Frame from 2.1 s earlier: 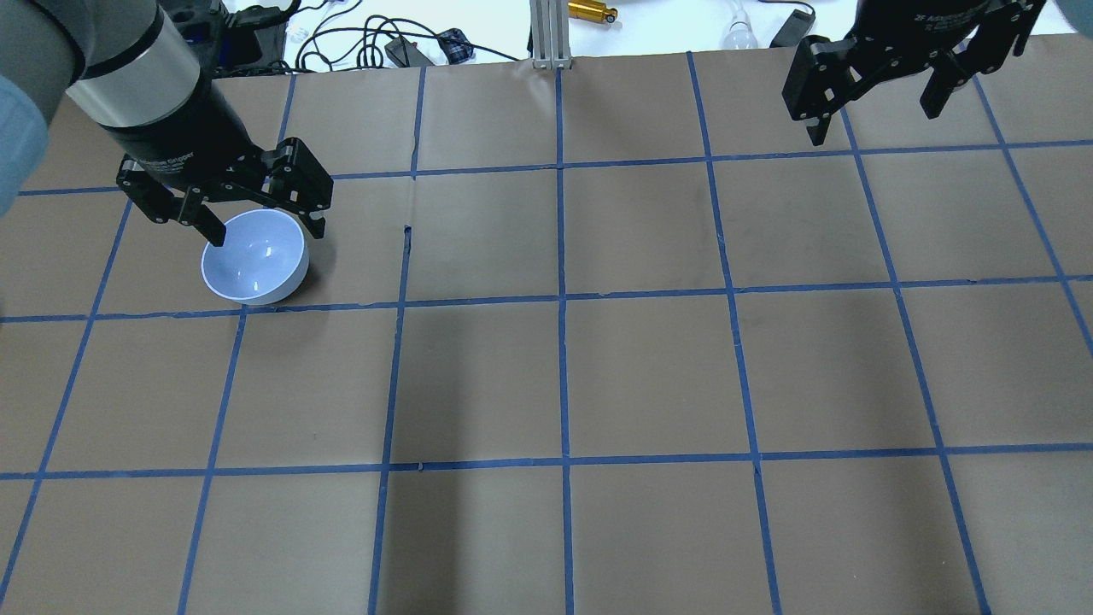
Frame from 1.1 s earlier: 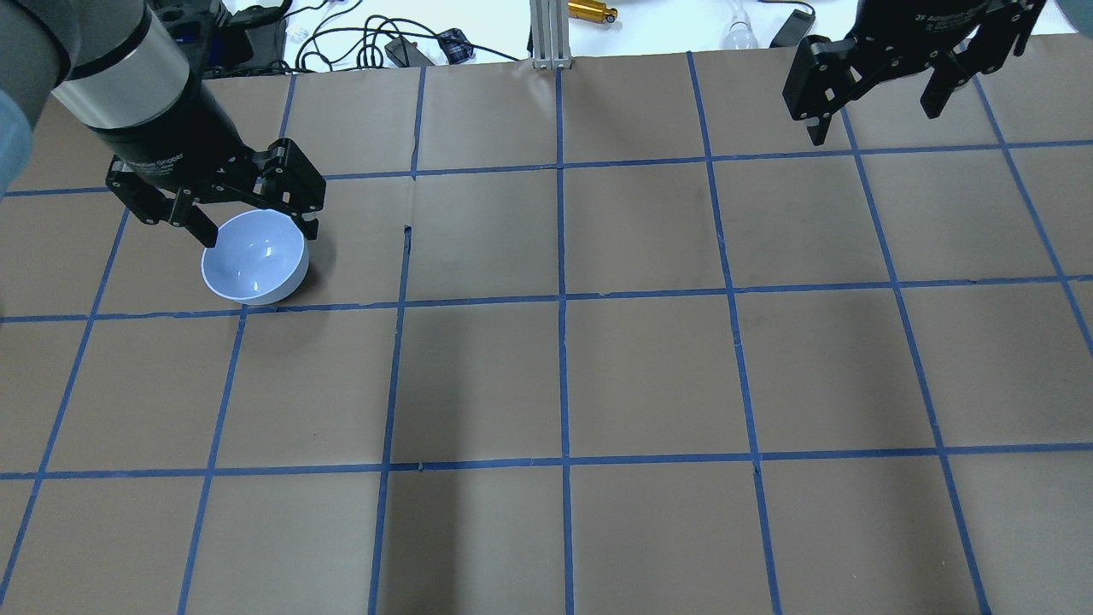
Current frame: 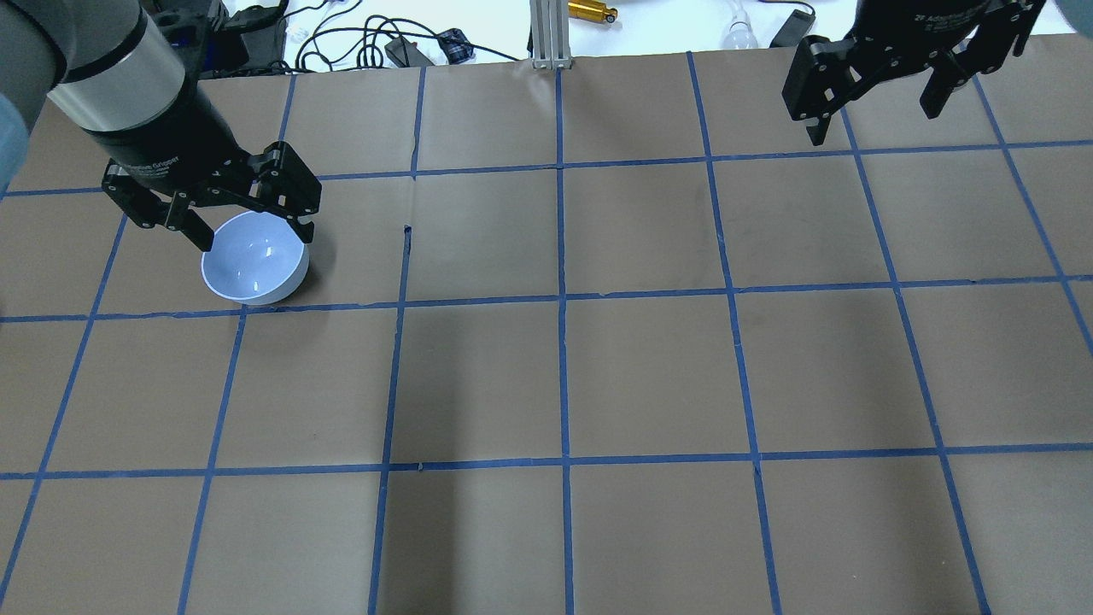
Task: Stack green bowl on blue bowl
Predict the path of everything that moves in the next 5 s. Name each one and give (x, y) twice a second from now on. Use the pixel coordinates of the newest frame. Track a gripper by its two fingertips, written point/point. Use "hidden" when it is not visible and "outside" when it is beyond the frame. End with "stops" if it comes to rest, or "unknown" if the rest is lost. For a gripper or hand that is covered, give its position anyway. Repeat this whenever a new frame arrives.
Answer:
robot's left gripper: (213, 245)/(304, 238) (207, 245)/(299, 239) (200, 247)/(292, 244) (176, 236)/(264, 243) (50, 230)/(121, 251) outside/(37, 272) outside outside outside outside outside

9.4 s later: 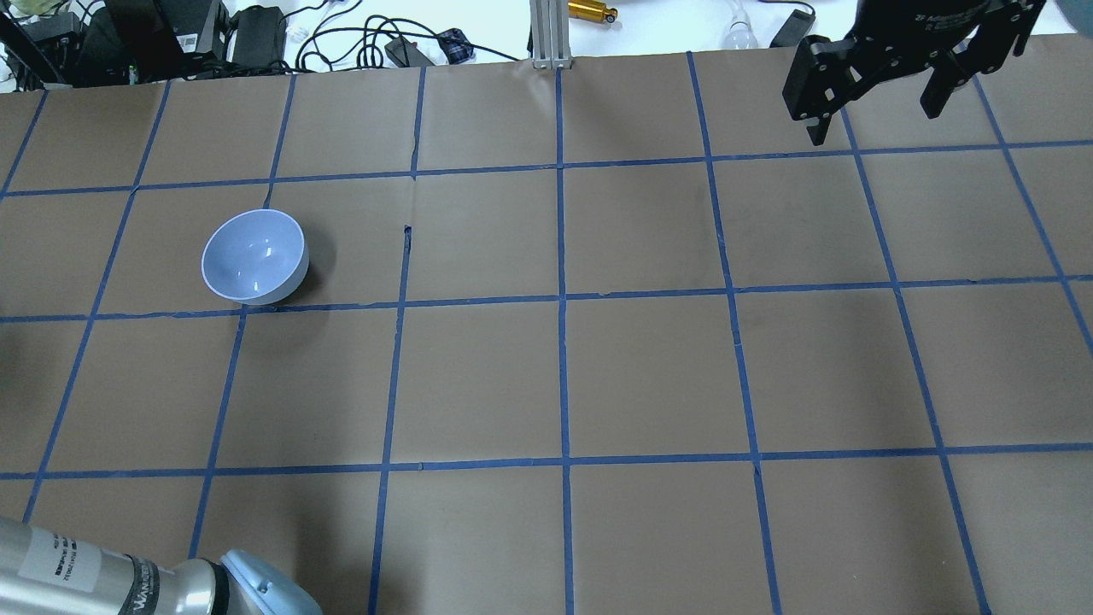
green bowl: hidden hidden hidden (55, 184) (144, 188) (211, 195) (222, 217) (231, 236) (248, 255) stops
robot's left gripper: outside outside outside (66, 224)/(66, 227) (175, 228)/(177, 231) (252, 236)/(254, 238) (254, 259)/(257, 261) (256, 274)/(258, 276) (246, 260)/(267, 281) (236, 222)/(285, 254) (212, 193)/(284, 203)

